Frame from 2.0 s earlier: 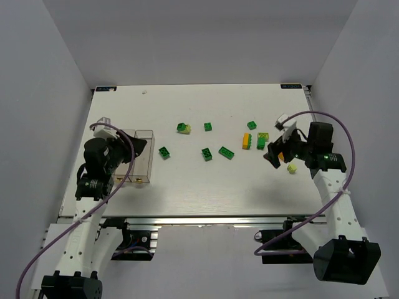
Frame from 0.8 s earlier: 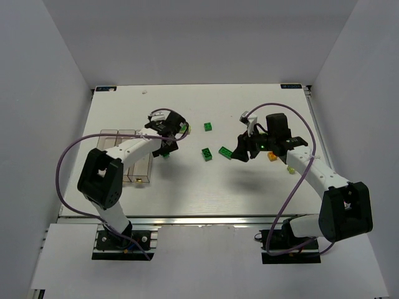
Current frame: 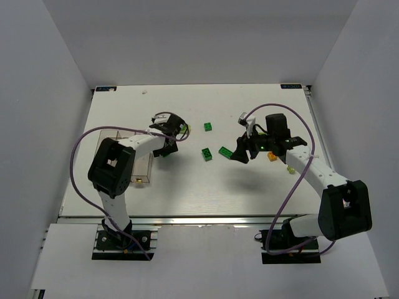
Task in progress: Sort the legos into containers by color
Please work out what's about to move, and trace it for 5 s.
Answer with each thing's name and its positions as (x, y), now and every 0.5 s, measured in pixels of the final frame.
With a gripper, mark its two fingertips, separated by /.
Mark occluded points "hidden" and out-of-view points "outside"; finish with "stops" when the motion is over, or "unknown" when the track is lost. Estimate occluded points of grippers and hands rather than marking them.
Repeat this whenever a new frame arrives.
green brick: (164, 153) (164, 153) hidden hidden hidden (107, 158) (108, 160) hidden hidden hidden (108, 160)
robot's left gripper: (158, 154)/(168, 151) (162, 153)/(168, 152) (166, 135)/(173, 133) (117, 138)/(124, 134) (102, 149)/(108, 145) (97, 153)/(108, 145) (122, 135)/(125, 133) (169, 139)/(181, 134) (188, 147)/(201, 144) (190, 148)/(204, 145) (195, 150)/(209, 147)
robot's right gripper: (230, 157)/(236, 149) (230, 157)/(236, 149) (233, 153)/(233, 153) (233, 154)/(233, 152) (232, 156)/(234, 152) (232, 158)/(236, 151) (235, 155)/(238, 151) (233, 156)/(242, 148) stops

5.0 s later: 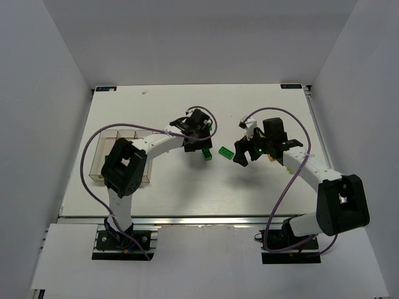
green brick: (206, 154) (206, 154) (199, 153) (188, 151) hidden hidden (103, 168) hidden hidden hidden hidden
long green brick: (226, 153) (226, 153) (226, 153) (226, 153) (226, 153) (226, 153) (226, 153) (226, 153) (226, 153) (221, 152) (178, 144)
robot's left gripper: (195, 150)/(209, 147) (200, 157)/(211, 156) (199, 157)/(206, 156) (160, 142)/(168, 140) (105, 152)/(112, 147) (98, 157)/(104, 153) (96, 158)/(108, 148) (129, 142)/(134, 137) (151, 147)/(159, 141) (148, 138)/(156, 132) (138, 109)/(148, 103)
robot's right gripper: (233, 159)/(245, 149) (234, 162)/(245, 152) (234, 162)/(244, 153) (235, 159)/(235, 159) (232, 161)/(232, 161) (231, 162)/(232, 160) (228, 164)/(237, 152) (230, 157)/(240, 145) (221, 156)/(231, 146) (223, 156)/(227, 152) (193, 148)/(195, 142)

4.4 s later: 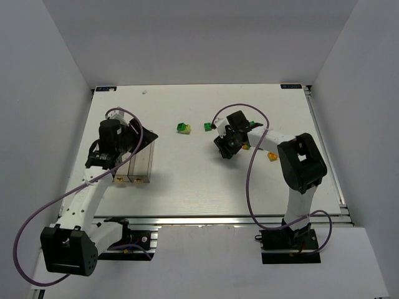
long green brick: (226, 153) (183, 145) (136, 149) (108, 160) (104, 161) (103, 165) (102, 168) hidden hidden hidden (102, 168)
robot's left gripper: (149, 141)/(157, 135) (140, 113)/(149, 107) (127, 91)/(138, 85) (128, 94)/(139, 87) (132, 100)/(143, 94) (133, 104)/(144, 97) (142, 101)/(142, 101) (155, 106)/(164, 100) (169, 119)/(180, 114) (168, 120)/(180, 114) (172, 130)/(184, 124)
robot's right gripper: (223, 157)/(229, 151) (203, 151)/(205, 147) (130, 152)/(130, 146) (95, 160)/(96, 153) (97, 162)/(99, 155) (96, 163)/(100, 151) (114, 154)/(114, 154) (210, 125)/(222, 114) (262, 139)/(263, 138) (265, 151)/(280, 145) (264, 145)/(276, 138)

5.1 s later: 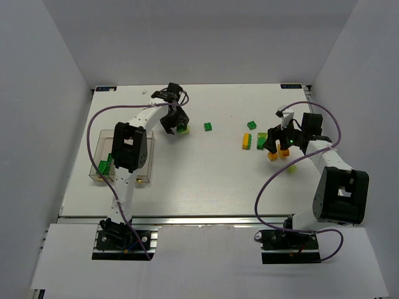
small green brick: (181, 128) (181, 128) (181, 128) (181, 128) (181, 129) (182, 129) (191, 130) (198, 131) (197, 131) (196, 131) (177, 125)
lime brick: (184, 130) (184, 130) (184, 130) (184, 130) (185, 132) (185, 132) (195, 132) (203, 133) hidden hidden hidden
robot's left gripper: (174, 133)/(185, 127) (175, 134)/(184, 126) (175, 131)/(184, 124) (178, 131)/(185, 125) (179, 133)/(185, 128) (179, 132)/(185, 128) (191, 126)/(196, 122) (199, 133)/(203, 128) (199, 131)/(203, 126) (199, 130)/(203, 126) (180, 124)/(183, 119)
robot's right gripper: (263, 145)/(276, 137) (263, 144)/(275, 137) (262, 144)/(274, 136) (262, 145)/(274, 136) (262, 145)/(274, 136) (261, 145)/(272, 137) (226, 160)/(230, 146) (198, 137)/(207, 130) (195, 138)/(204, 134) (196, 136)/(200, 132) (198, 140)/(202, 137)

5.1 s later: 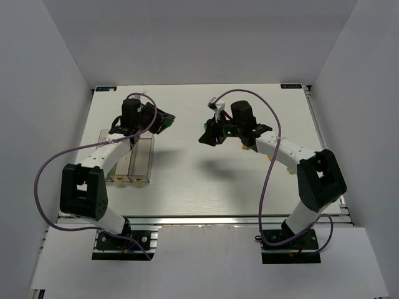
small green brick: (168, 122) (147, 129) (140, 133) (133, 135) (127, 136) (122, 137) (117, 140) hidden hidden (110, 154) (110, 154)
lime brick: hidden (204, 144) (203, 145) (202, 148) (202, 149) (199, 149) (190, 152) (153, 145) (130, 147) (123, 157) (120, 174)
robot's left gripper: (171, 123)/(174, 117) (145, 129)/(150, 123) (139, 133)/(144, 128) (132, 135)/(137, 130) (126, 136)/(131, 131) (120, 138)/(125, 132) (114, 141)/(119, 136) (102, 152)/(107, 146) (92, 161)/(102, 150) (93, 157)/(103, 143) (102, 147)/(109, 136)
robot's right gripper: (199, 140)/(203, 136) (200, 148)/(202, 143) (199, 152)/(201, 146) (199, 154)/(200, 148) (198, 155)/(200, 149) (196, 156)/(197, 149) (189, 160)/(188, 153) (150, 150)/(151, 143) (128, 148)/(131, 141) (118, 165)/(120, 154) (125, 164)/(129, 146)

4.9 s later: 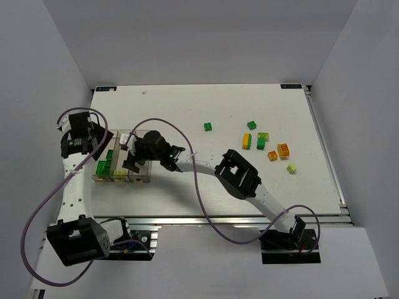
large orange brick: (283, 151) (283, 151) (283, 151) (283, 151) (283, 150) (254, 133) (182, 136) (147, 148) (141, 158) (142, 161) (142, 161)
robot's left gripper: (101, 149)/(109, 137) (150, 125)/(154, 122) (179, 136)/(193, 128) (182, 140)/(196, 132) (177, 139)/(192, 132) (162, 129)/(178, 123) (138, 128)/(155, 119) (127, 136)/(143, 125) (127, 139)/(143, 129) (161, 132)/(162, 131) (180, 131)/(190, 127)
robot's right gripper: (123, 165)/(127, 147) (198, 111)/(200, 108) (263, 137)/(275, 128) (278, 147)/(291, 146) (281, 151)/(287, 151) (269, 136)/(276, 134) (177, 144)/(178, 138) (141, 154)/(143, 148) (139, 158)/(144, 146) (180, 126)/(180, 126) (242, 121)/(255, 112)

